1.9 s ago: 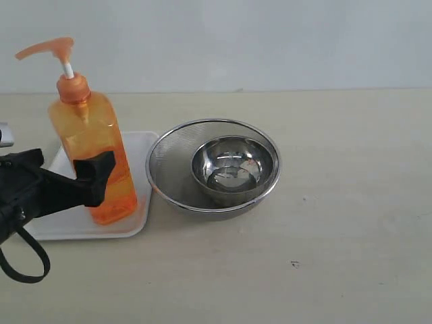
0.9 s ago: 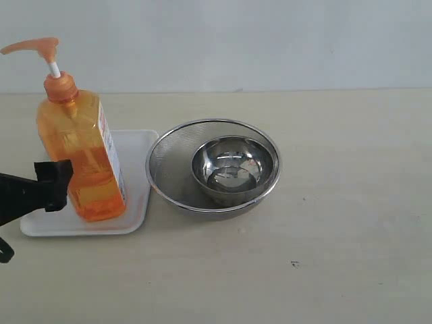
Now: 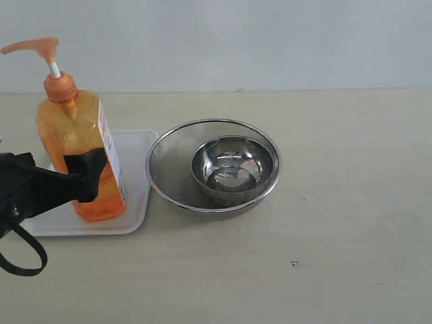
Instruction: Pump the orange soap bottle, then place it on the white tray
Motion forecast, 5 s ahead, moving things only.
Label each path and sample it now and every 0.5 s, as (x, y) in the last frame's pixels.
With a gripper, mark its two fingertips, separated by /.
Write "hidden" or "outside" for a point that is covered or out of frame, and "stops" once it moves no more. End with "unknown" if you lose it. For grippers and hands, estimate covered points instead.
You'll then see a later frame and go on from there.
orange soap pump bottle: (79, 142) (79, 142) (79, 142) (79, 142) (80, 141) (81, 138) (83, 121) (79, 115) (76, 110) (77, 114) (78, 116)
robot's left gripper: (34, 159)/(101, 154) (57, 150)/(121, 146) (37, 136)/(105, 131) (55, 138)/(120, 134) (53, 130)/(119, 127) (60, 126)/(107, 126) (58, 103)/(104, 104) (45, 88)/(89, 87) (56, 99)/(98, 98) (58, 100)/(100, 100) (44, 86)/(108, 88)

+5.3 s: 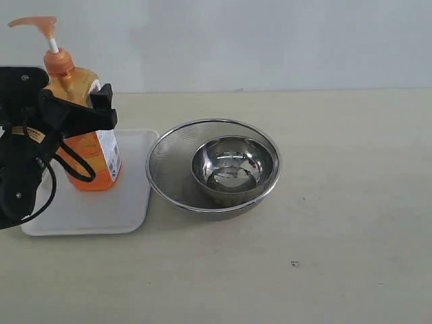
robot's left gripper: (44, 86)/(109, 89) (16, 86)/(87, 91) (47, 144)/(91, 155) (71, 257)/(72, 261) (67, 250)/(69, 254) outside outside outside outside outside outside

